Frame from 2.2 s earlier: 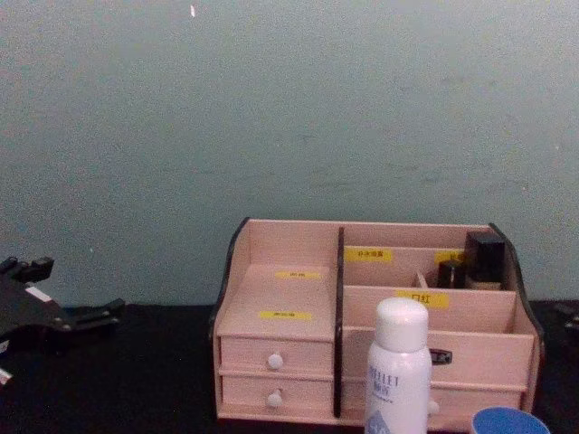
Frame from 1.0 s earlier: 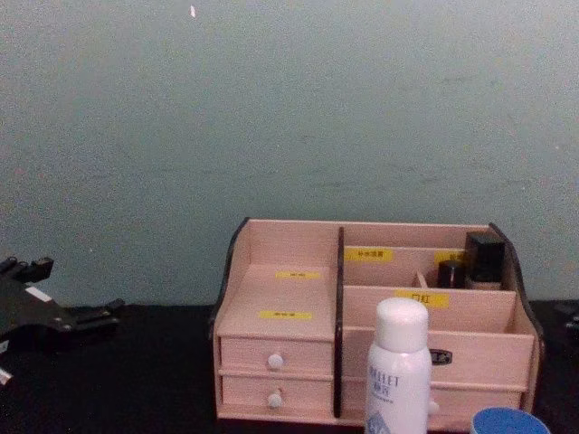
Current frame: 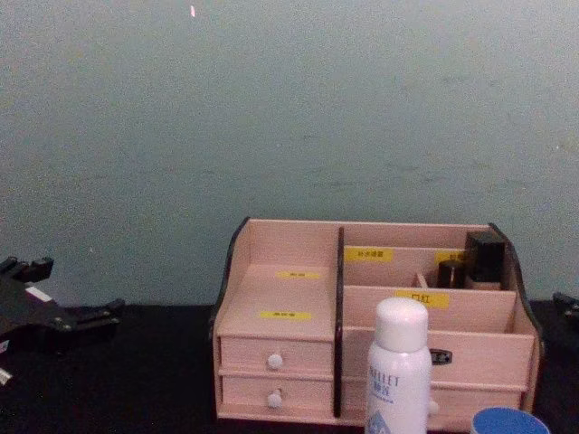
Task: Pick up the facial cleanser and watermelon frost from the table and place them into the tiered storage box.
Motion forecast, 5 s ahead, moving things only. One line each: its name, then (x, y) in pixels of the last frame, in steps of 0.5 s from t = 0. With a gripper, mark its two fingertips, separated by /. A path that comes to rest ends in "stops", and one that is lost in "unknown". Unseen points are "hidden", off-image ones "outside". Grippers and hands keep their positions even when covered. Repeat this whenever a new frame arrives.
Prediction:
white spray bottle: (399, 380) (399, 380) (399, 380) (399, 380) (399, 380) (399, 380) (399, 380) (399, 380) (401, 379) (402, 377) (401, 366)
robot's right gripper: (563, 302)/outside (560, 275)/outside (512, 321)/(566, 271) (462, 396)/(505, 336) (412, 414)/(454, 354) (379, 393)/(427, 340) (368, 395)/(416, 346) (369, 394)/(418, 347) (373, 388)/(412, 350) (377, 382)/(406, 354) (377, 376)/(405, 347)

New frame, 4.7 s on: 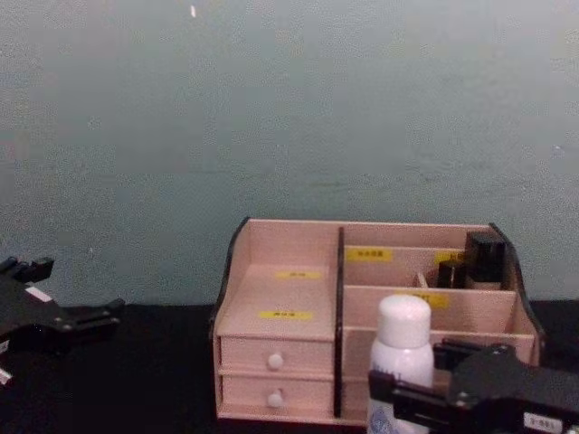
white spray bottle: (402, 377) (401, 359) (401, 235) (403, 170) (410, 194) (409, 217) (405, 239) (404, 251) (394, 255) stops
robot's right gripper: (377, 382)/(406, 354) (377, 358)/(405, 329) (376, 187)/(408, 171) (384, 149)/(419, 136) (393, 179)/(426, 166) (388, 203)/(421, 190) (383, 229)/(415, 215) (383, 242)/(414, 228) (383, 241)/(416, 227) (373, 245)/(426, 222) (392, 218)/(446, 192)

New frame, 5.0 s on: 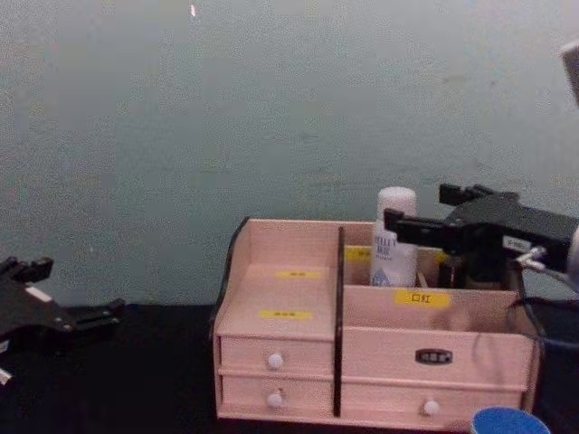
robot's right gripper: (392, 218)/(446, 192) (458, 235)/(508, 199) (516, 322)/(560, 275) (513, 412)/(551, 358) outside/(543, 394) outside/(538, 410) outside/(532, 415) outside/(531, 414) outside/(531, 415) outside/(525, 419) outside/(523, 421)

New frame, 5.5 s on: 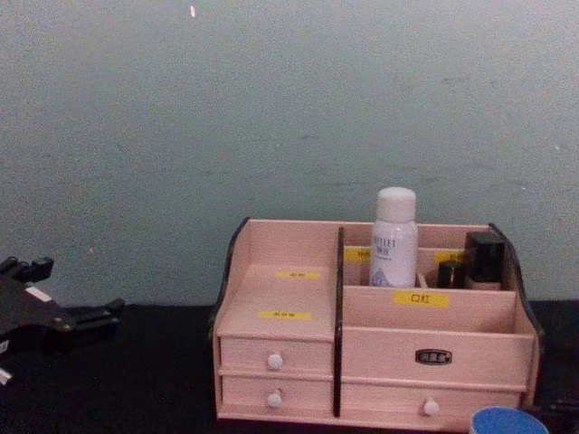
frosted cream jar with blue lid: (508, 429) (504, 426) (492, 421) (463, 386) (415, 326) (367, 274) (322, 253) (301, 248) (297, 247) (292, 255) (288, 262)
robot's right gripper: outside/(523, 421) outside/(521, 415) outside/(514, 400) (463, 385)/(488, 350) (415, 317)/(444, 287) (358, 261)/(389, 234) (314, 242)/(345, 218) (290, 237)/(323, 216) (286, 234)/(320, 217) (282, 236)/(316, 220) (274, 254)/(307, 238)

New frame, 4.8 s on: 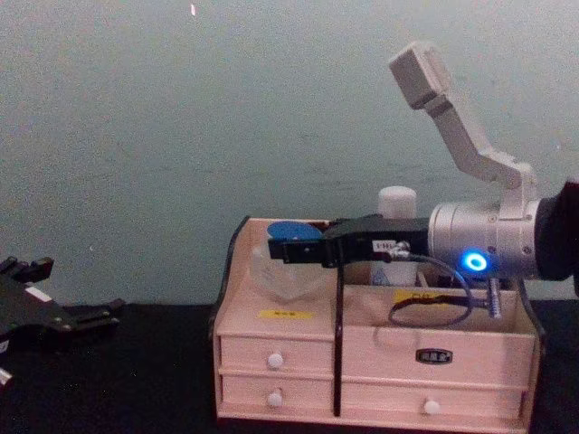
frosted cream jar with blue lid: (289, 259) (287, 266) (284, 272) stops
robot's right gripper: (276, 248)/(310, 231) (273, 252)/(307, 236) (272, 252)/(307, 236) (267, 256)/(314, 233) (281, 226)/(328, 202) (385, 254)/(422, 217) (543, 232)/outside outside outside stops

